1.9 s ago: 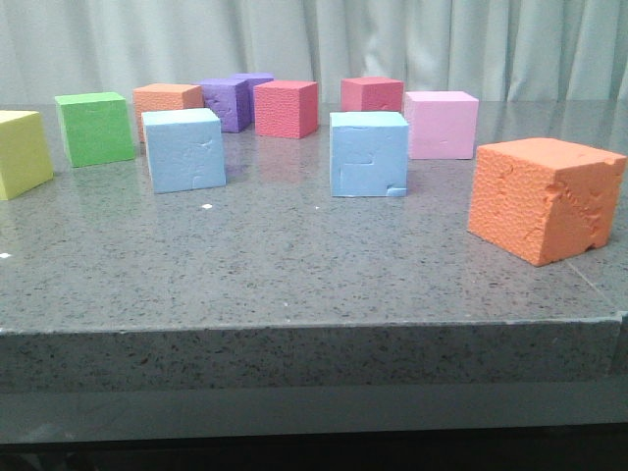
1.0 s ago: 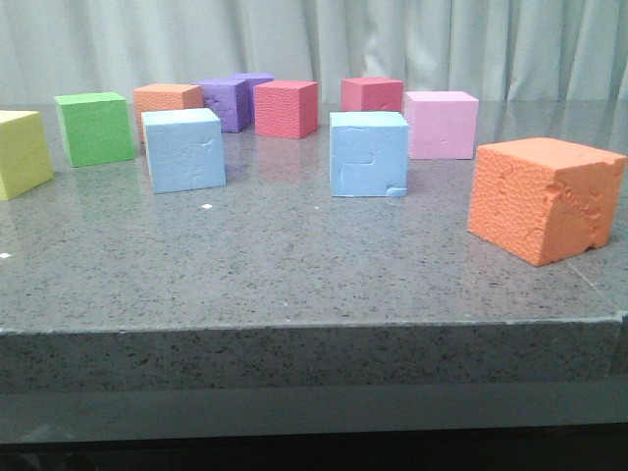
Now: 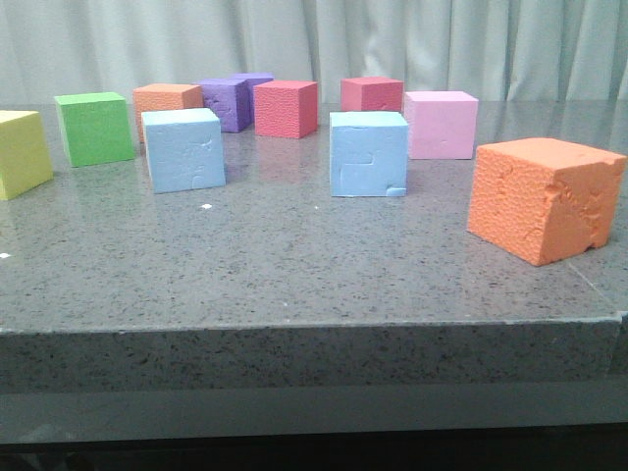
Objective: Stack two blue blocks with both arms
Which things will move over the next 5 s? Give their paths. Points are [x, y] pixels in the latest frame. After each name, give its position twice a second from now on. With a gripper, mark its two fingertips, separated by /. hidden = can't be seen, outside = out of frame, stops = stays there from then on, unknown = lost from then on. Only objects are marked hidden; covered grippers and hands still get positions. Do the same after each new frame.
blue foam block: [369, 153] [369, 153] [369, 153] [369, 153] [369, 153] [369, 153] [369, 153] [369, 153] [369, 153] [369, 151] [297, 130]
robot's right gripper: outside outside outside outside outside outside outside outside/[414, 6] [314, 64]/[391, 72] [320, 112]/[378, 118] [252, 76]/[319, 89]

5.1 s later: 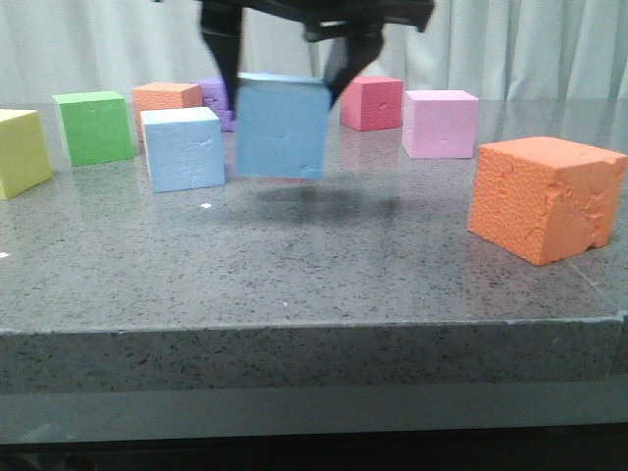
blue foam block: [282, 126] [271, 152] [260, 179] [253, 194] stops
robot's right gripper: [227, 75]/[298, 88] [206, 134]/[284, 141] [187, 142]/[271, 150] [179, 76]/[271, 94] outside outside outside outside outside stops

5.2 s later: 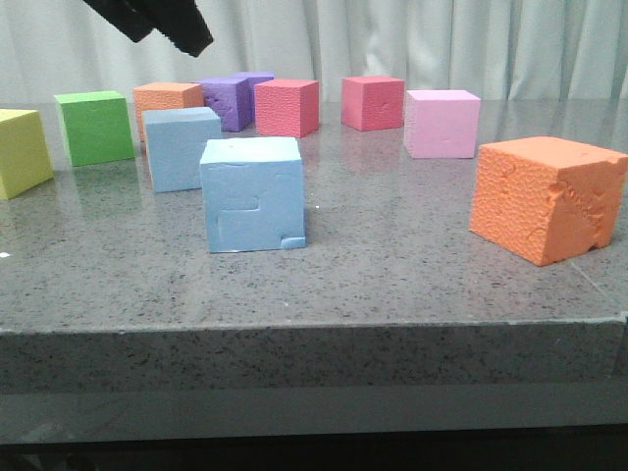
blue foam block: [184, 149] [184, 149] [184, 149] [184, 149] [184, 149] [189, 121] [207, 17] [202, 0] [235, 35] [245, 74] [251, 92]
robot's left gripper: outside [192, 14]/[223, 21] [190, 35]/[223, 50] [194, 72]/[226, 88] [194, 72]/[224, 88] [198, 68]/[219, 77] outside outside outside outside [246, 4]/[295, 3]

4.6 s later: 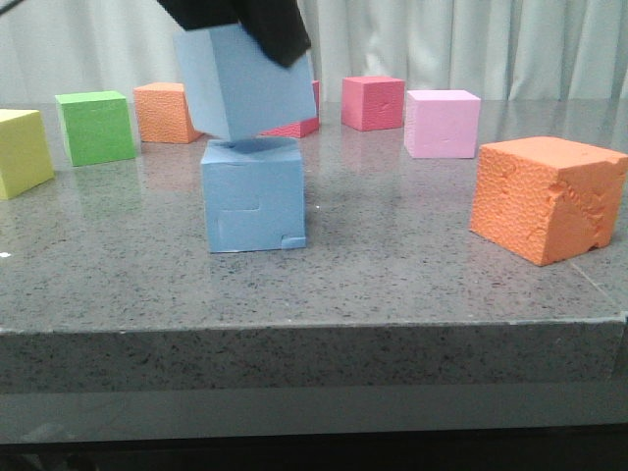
blue foam block: [245, 80] [252, 94] [256, 103] stops
robot's left gripper: outside [244, 4]/[297, 3] outside outside outside outside outside outside outside outside outside

